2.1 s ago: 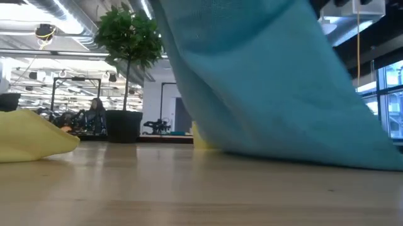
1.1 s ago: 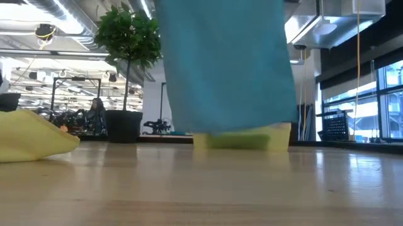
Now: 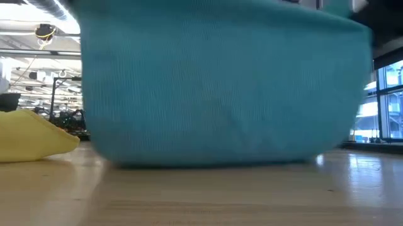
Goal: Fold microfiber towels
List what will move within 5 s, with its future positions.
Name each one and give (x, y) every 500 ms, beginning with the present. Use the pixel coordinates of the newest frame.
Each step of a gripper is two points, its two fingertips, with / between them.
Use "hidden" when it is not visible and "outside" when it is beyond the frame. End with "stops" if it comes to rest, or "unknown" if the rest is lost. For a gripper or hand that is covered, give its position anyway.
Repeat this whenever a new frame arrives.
blue microfiber towel: (222, 82) (217, 96) (211, 96) (210, 107) (206, 112) (205, 113) (205, 112) (233, 119) (238, 137) (232, 143) (232, 147)
robot's left gripper: outside outside outside (12, 13)/(12, 13) (17, 13)/(17, 13) (31, 18)/(31, 18) (12, 23)/(12, 23) (119, 76)/(119, 76) (138, 101)/(138, 101) (132, 126)/(132, 126) (136, 129)/(136, 129)
robot's right gripper: (353, 7)/(353, 7) outside outside outside outside outside (373, 40)/(372, 40) (317, 59)/(317, 59) (295, 95)/(295, 95) (272, 108)/(272, 108) (272, 129)/(272, 129)

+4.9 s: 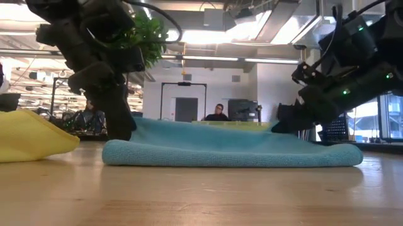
blue microfiber towel: (232, 146) (233, 152) (233, 154) (233, 154) (233, 154) (233, 154) (233, 154) (233, 154) (233, 155) (233, 156) (244, 160)
robot's left gripper: (136, 128)/(136, 128) (123, 130)/(122, 130) (154, 58)/(152, 55) (153, 25)/(150, 18) (160, 51)/(158, 46) (177, 90)/(177, 86) (191, 123)/(191, 120) (164, 158)/(163, 157) (154, 166)/(153, 166) (145, 161)/(144, 161) (146, 156)/(145, 157)
robot's right gripper: (272, 126)/(272, 126) (269, 127)/(271, 127) (268, 86)/(269, 90) (286, 11)/(279, 20) (282, 48)/(276, 55) (273, 104)/(271, 106) (276, 124)/(276, 124) (271, 135)/(271, 135) (275, 149)/(275, 149) (300, 158)/(300, 158) (327, 155)/(327, 155)

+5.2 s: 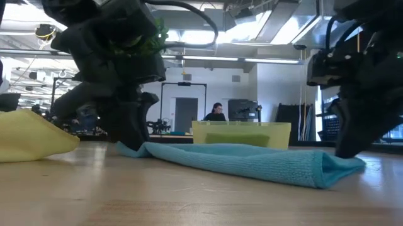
blue microfiber towel: (249, 162) (266, 165) (269, 166) (278, 167) (284, 169) (285, 169) (285, 169) (282, 169) (272, 170) (257, 171) (242, 173)
robot's left gripper: (146, 155)/(143, 157) (153, 141)/(148, 143) (142, 137)/(139, 138) (139, 146)/(137, 149) (151, 135)/(150, 138) (205, 80)/(204, 79) (269, 120)/(269, 120) (289, 155)/(289, 155) (230, 191)/(230, 192) (160, 201)/(160, 201) (150, 162)/(148, 163)
robot's right gripper: (343, 155)/(343, 155) (368, 158)/(367, 158) (373, 158)/(373, 158) (393, 162)/(392, 162) (395, 154)/(393, 155) outside (268, 113)/(268, 113) (243, 138)/(243, 138) (246, 150)/(246, 150) (274, 154)/(274, 154) (279, 144)/(278, 145)

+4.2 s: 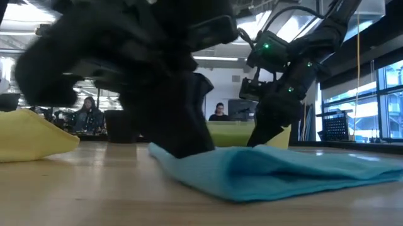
blue microfiber towel: (266, 171) (251, 172) (236, 173) (227, 174) stops
robot's left gripper: (200, 201)/(199, 201) (148, 182)/(147, 182) (160, 156)/(153, 160) (176, 145)/(169, 150) (182, 142)/(173, 147) (192, 80)/(183, 79) (104, 101)/(64, 100) (110, 98)/(76, 108) outside/(98, 2) (123, 36)/(61, 38) (109, 145)/(30, 183)
robot's right gripper: (254, 155)/(254, 155) (282, 149)/(282, 149) (278, 143)/(277, 144) (274, 136)/(274, 137) (275, 109)/(274, 110) (301, 87)/(298, 88) (318, 71)/(314, 73) (314, 78)/(310, 80) (311, 78)/(307, 79) stops

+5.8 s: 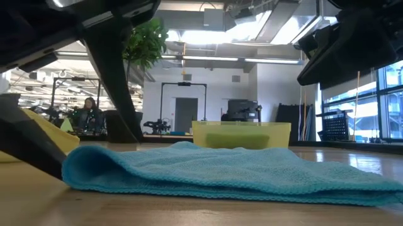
blue microfiber towel: (227, 174) (230, 174) (236, 173) (245, 170) (256, 162) (258, 146) (258, 137) (258, 128) (259, 124) stops
robot's left gripper: (146, 145)/(94, 183) (119, 168)/(103, 179) (116, 177)/(115, 178) (148, 160)/(148, 160) (166, 152)/(166, 152) (186, 110)/(186, 110) (180, 124)/(180, 124) (194, 103)/(194, 103) (196, 79)/(196, 79) (195, 80)/(195, 80) (188, 89)/(188, 89)
robot's right gripper: (307, 72)/(303, 73) (316, 76)/(311, 76) (346, 138)/(337, 136) (362, 128)/(351, 125) outside/(355, 93) outside/(359, 131) outside/(356, 145) outside/(352, 143) (397, 177)/(333, 133) (396, 157)/(360, 134) (377, 125)/(375, 124)

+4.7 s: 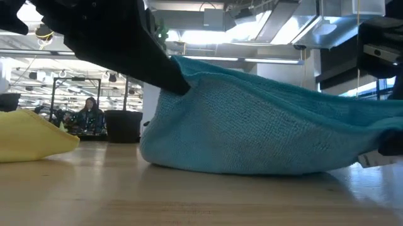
blue microfiber towel: (261, 123) (258, 124) (244, 114) (243, 126) (236, 134) (232, 143) (235, 146) (234, 147) stops
robot's left gripper: (189, 87)/(189, 87) (185, 92)/(185, 92) (188, 92)/(188, 92) (188, 104)/(188, 104) (181, 112)/(181, 112) (177, 139)/(177, 139) (177, 149)/(177, 149) (180, 133)/(181, 135) (177, 91)/(178, 91) (184, 121)/(186, 123) (187, 152)/(187, 152)
robot's right gripper: (393, 142)/(372, 130) (356, 113)/(355, 112) (317, 58)/(317, 58) (308, 117)/(308, 117) (277, 113)/(277, 113) (265, 124)/(265, 124) (263, 135)/(264, 135) (267, 141)/(266, 139) (267, 107)/(270, 102) (258, 105)/(258, 104) (257, 147)/(258, 147)

